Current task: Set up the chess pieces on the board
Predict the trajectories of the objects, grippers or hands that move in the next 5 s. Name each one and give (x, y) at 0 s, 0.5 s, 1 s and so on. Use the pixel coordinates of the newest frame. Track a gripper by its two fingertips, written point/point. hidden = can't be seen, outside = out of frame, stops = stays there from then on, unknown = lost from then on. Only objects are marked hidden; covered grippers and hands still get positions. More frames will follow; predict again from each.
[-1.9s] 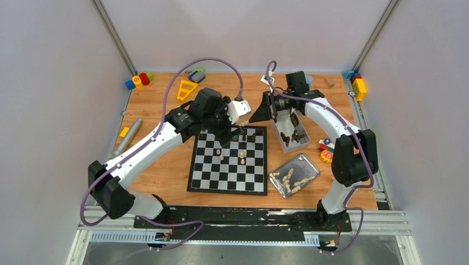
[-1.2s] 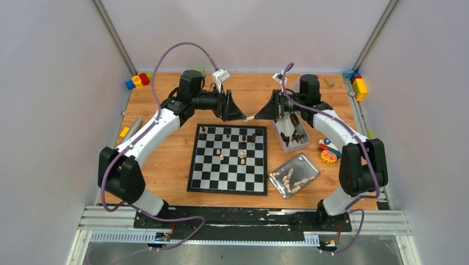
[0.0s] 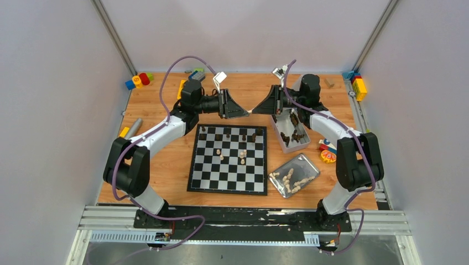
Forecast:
tall white chess piece: (249, 111) (248, 114) (232, 135) (222, 172) (222, 178) (223, 182) (223, 182) (223, 182) hidden hidden (223, 182)
robot's left gripper: (248, 114)/(249, 114) (247, 115)/(248, 115) (228, 137)/(229, 138) (218, 171)/(218, 174) (220, 177)/(220, 179) (222, 179)/(222, 181) (222, 180)/(222, 182) (222, 181)/(222, 183) (221, 180)/(221, 183) (222, 176)/(222, 188) (216, 149)/(221, 165)
robot's right gripper: (253, 110)/(253, 109) (254, 113)/(254, 112) (276, 112)/(280, 107) (284, 127)/(291, 120) (289, 126)/(296, 119) (289, 127)/(296, 120) (289, 128)/(296, 121) (289, 128)/(296, 122) stops

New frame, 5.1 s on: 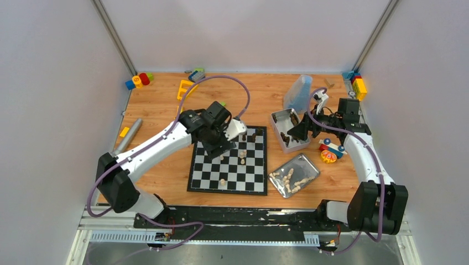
white pawn: hidden (218, 152) (218, 152) hidden hidden hidden (196, 175) stops
robot's left gripper: (212, 141)/(219, 156) (215, 141)/(220, 148) (218, 145)/(222, 149) (218, 149)/(220, 152) (213, 152)/(213, 153) (198, 168)/(199, 169) (198, 172)/(198, 173) (197, 173)/(198, 176) (199, 159)/(204, 171) (218, 149)/(222, 158) (222, 155)/(224, 158)

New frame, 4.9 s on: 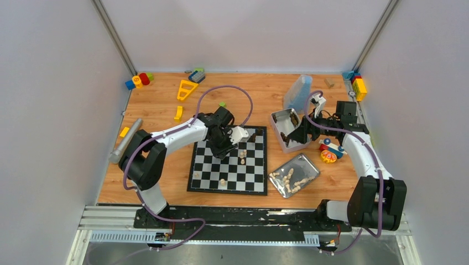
white pawn: (221, 157) (221, 157) hidden (206, 176) stops
robot's left gripper: (222, 154)/(224, 159) (221, 159)/(221, 159) (206, 174)/(206, 174) (207, 175)/(207, 175) (207, 174)/(207, 177) (214, 155)/(216, 167) (238, 145)/(240, 152) (242, 152)/(244, 157) (242, 153)/(244, 156) (242, 154)/(242, 156) (224, 154)/(224, 156)

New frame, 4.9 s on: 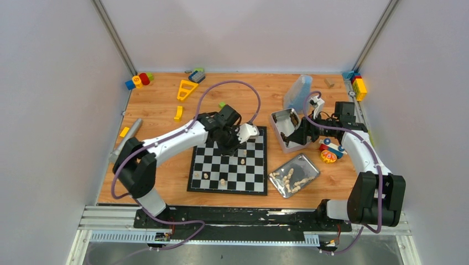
robot's left gripper: (232, 153)/(232, 155) (204, 167)/(204, 169) (197, 182)/(197, 184) (197, 183)/(197, 185) (197, 183)/(196, 184) (196, 182)/(196, 184) (196, 170)/(194, 180) (195, 146)/(200, 161) (195, 139)/(202, 153) (193, 137)/(202, 151) (186, 130)/(197, 142)
robot's right gripper: (288, 138)/(295, 132) (288, 138)/(295, 132) (288, 138)/(295, 133) (288, 138)/(295, 133) (288, 138)/(296, 133) (288, 138)/(295, 133) (269, 145)/(276, 136) (247, 162)/(251, 151) (242, 164)/(245, 156) (242, 162)/(243, 159) (239, 162)/(239, 160)

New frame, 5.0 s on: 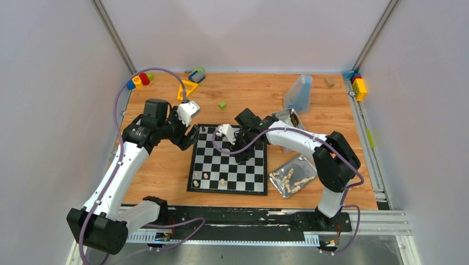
white pawn: hidden hidden hidden hidden hidden hidden (244, 152) (244, 152) hidden (224, 174) (223, 174)
robot's left gripper: (184, 129)/(196, 141) (155, 117)/(171, 122) (149, 116)/(166, 119) (149, 116)/(167, 119) (150, 116)/(167, 119) (153, 116)/(171, 120) stops
robot's right gripper: (237, 162)/(238, 160) (216, 168)/(216, 166) (214, 174)/(215, 172) (214, 176)/(214, 173) (215, 176)/(216, 164) (237, 143)/(242, 133) (243, 153)/(247, 145) (244, 152)/(245, 149) (237, 161)/(238, 159) (224, 172)/(225, 170) (223, 175)/(223, 173)

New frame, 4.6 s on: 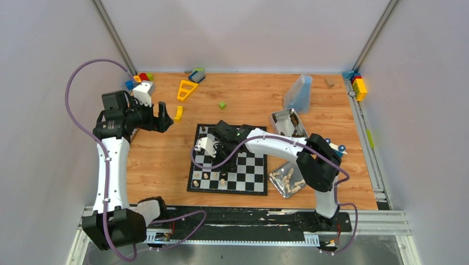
robot's right gripper: (223, 172)/(224, 170) (222, 175)/(223, 173) (223, 175)/(225, 164) (255, 158)/(260, 147) (286, 162)/(294, 154) (288, 166)/(294, 161) (290, 170)/(294, 166) (291, 170)/(292, 169) (289, 156)/(291, 154) (270, 164)/(271, 162) (242, 178)/(242, 176)

